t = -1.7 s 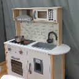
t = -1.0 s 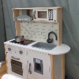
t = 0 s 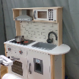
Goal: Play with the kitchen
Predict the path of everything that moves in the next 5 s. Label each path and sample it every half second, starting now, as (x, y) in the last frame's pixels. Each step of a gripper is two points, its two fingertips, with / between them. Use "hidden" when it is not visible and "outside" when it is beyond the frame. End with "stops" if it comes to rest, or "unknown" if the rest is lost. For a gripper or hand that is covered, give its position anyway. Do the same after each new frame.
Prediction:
gripper: (10, 57)/(14, 60) (12, 56)/(16, 58) (13, 55)/(18, 56) (16, 54)/(20, 55) (17, 53)/(22, 55) (18, 53)/(23, 54) (18, 52)/(24, 54) (18, 52)/(24, 53) (19, 51)/(24, 53) (21, 52)/(21, 52) (21, 52)/(21, 52)

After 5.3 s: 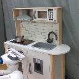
gripper: (21, 52)/(21, 52) (21, 52)/(21, 52) (21, 52)/(21, 52) (21, 52)/(21, 52) (21, 52)/(21, 52) (21, 52)/(21, 52) (21, 52)/(21, 52) (21, 50)/(21, 54) (18, 49)/(20, 56) (16, 50)/(18, 57) (13, 51)/(15, 58)

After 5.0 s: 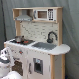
gripper: (13, 51)/(15, 58) (12, 51)/(14, 58) (9, 50)/(11, 58) (7, 49)/(9, 57) (6, 48)/(9, 55) (5, 45)/(9, 52) (5, 43)/(9, 49) (5, 42)/(9, 47) (5, 40)/(10, 44) (6, 37)/(11, 41) (7, 35)/(12, 38)

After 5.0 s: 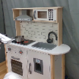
gripper: (7, 35)/(12, 38) (10, 33)/(15, 35) (13, 30)/(18, 32) (16, 28)/(22, 30) (18, 26)/(24, 27) (20, 23)/(26, 24) (24, 20)/(30, 21) (29, 21)/(35, 22) (32, 20)/(38, 21) (32, 18)/(38, 19) (32, 18)/(39, 19)

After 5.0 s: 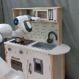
white toy microwave door: (45, 15) (45, 15) (45, 15) (45, 15) (44, 15) (43, 15) stops
gripper: (32, 18)/(39, 19) (32, 17)/(38, 18) (32, 16)/(38, 16) (34, 16)/(34, 16) (33, 16)/(33, 16) (32, 17)/(32, 17) (32, 17)/(32, 17) (29, 17)/(33, 17) (26, 16)/(32, 16) (29, 11)/(36, 11) (29, 9)/(36, 10)

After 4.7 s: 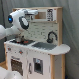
gripper: (30, 10)/(37, 10) (28, 8)/(35, 9) (25, 7)/(31, 8) (22, 6)/(28, 8) (19, 6)/(25, 8) (16, 5)/(22, 8) (14, 6)/(19, 9) (13, 6)/(19, 10) (14, 6)/(19, 10) (15, 4)/(21, 9) (16, 3)/(21, 8)

